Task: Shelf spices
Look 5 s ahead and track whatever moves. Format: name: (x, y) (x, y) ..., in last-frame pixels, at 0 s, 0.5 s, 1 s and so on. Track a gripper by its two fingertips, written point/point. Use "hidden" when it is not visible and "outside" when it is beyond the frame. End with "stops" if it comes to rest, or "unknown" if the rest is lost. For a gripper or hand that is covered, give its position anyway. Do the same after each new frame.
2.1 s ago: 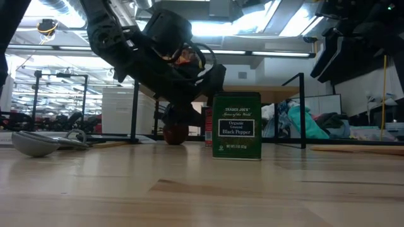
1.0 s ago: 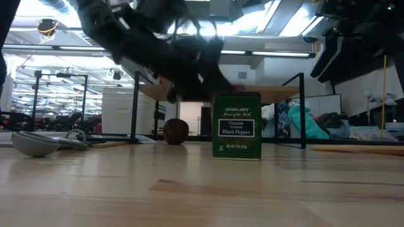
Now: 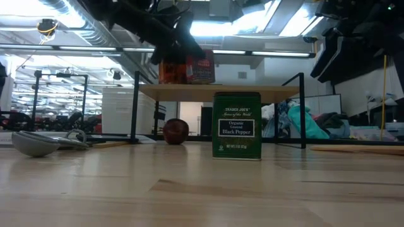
robot's left gripper: (196, 61)/(204, 56) (196, 59)/(206, 52) (199, 49)/(209, 40) (204, 34)/(214, 25) (207, 39)/(210, 36) (197, 72)/(197, 72) (192, 79)/(193, 79) (200, 67)/(200, 67) (207, 5)/(207, 5) outside outside
robot's right gripper: (321, 80)/(314, 75) (321, 80)/(314, 75) (321, 80)/(314, 75) (321, 80)/(314, 75) (321, 80)/(314, 75) (321, 80)/(314, 75) (321, 80)/(314, 75) (321, 80)/(314, 75) (313, 74)/(307, 70) (305, 62)/(299, 62) (285, 24)/(281, 35)

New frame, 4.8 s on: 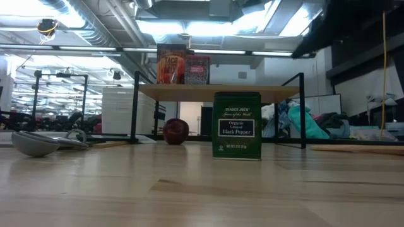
green black pepper tin: (237, 126) (237, 126) (237, 126) (236, 126) (236, 121) (236, 94) (236, 67) (235, 48) (230, 61) (227, 69) (227, 70)
robot's left gripper: outside outside (106, 4)/(106, 4) (105, 6)/(105, 6) (105, 6)/(105, 6) (109, 5)/(109, 5) (116, 27)/(116, 27) (148, 43)/(148, 43) (168, 50)/(168, 50) (173, 49)/(173, 49) (173, 50)/(173, 49)
robot's right gripper: (300, 52)/(294, 56) (277, 14)/(275, 26) (276, 44)/(268, 60) (251, 95)/(246, 104) (228, 119)/(230, 122) (219, 80)/(220, 81) (243, 13)/(244, 14) (234, 42)/(234, 44) (232, 59)/(232, 60) (225, 65)/(225, 66) (225, 68)/(227, 70)

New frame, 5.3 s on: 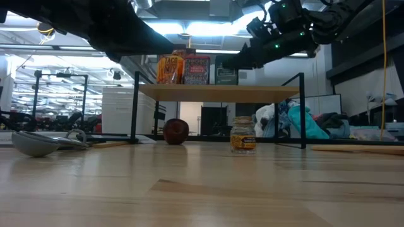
robot's right gripper: (224, 63)/(226, 65) (231, 37)/(234, 41) (260, 3)/(254, 16) (303, 1)/(282, 21) (318, 50)/(297, 60) (295, 114)/(285, 104) (273, 128)/(271, 122) (263, 136)/(263, 136) (245, 141)/(247, 141) (216, 149)/(221, 148) (217, 148)/(221, 148)

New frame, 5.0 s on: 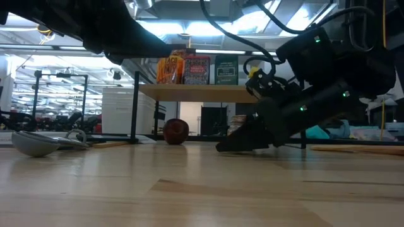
glass spice jar with yellow label: (239, 134) (243, 96) (253, 54) hidden (259, 67) (257, 70) (256, 73) stops
robot's right gripper: (217, 148)/(221, 148) (212, 99)/(218, 104) (232, 59)/(240, 61) (240, 67)/(248, 68) (243, 72)/(252, 72) (243, 79)/(251, 80) (239, 80)/(251, 82) (240, 80)/(251, 82) (241, 74)/(251, 77) (243, 80)/(253, 82) (245, 80)/(253, 81)

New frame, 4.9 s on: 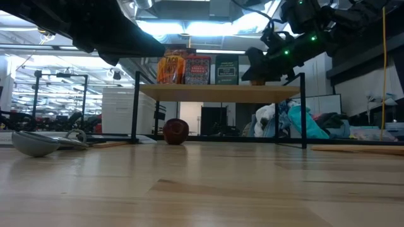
robot's right gripper: (244, 80)/(252, 82) (248, 79)/(258, 82) (252, 76)/(261, 79) (248, 66)/(258, 70) (253, 70)/(264, 73) (253, 78)/(265, 79) (252, 78)/(265, 79) (251, 75)/(262, 77) (245, 71)/(256, 74) (241, 71)/(252, 74) (241, 72)/(252, 75)

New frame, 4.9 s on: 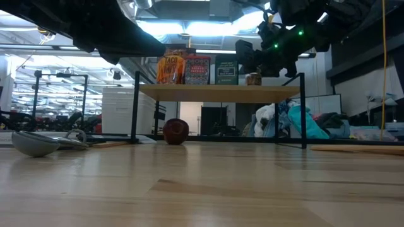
robot's left gripper: (164, 52)/(164, 52) (164, 52)/(164, 52) (164, 52)/(164, 51) (171, 49)/(171, 48) (181, 64)/(181, 64) (136, 34)/(136, 34) (105, 18)/(104, 17) (92, 22)/(91, 21) (77, 55)/(76, 54) (65, 89)/(65, 88) (72, 96)/(71, 96)

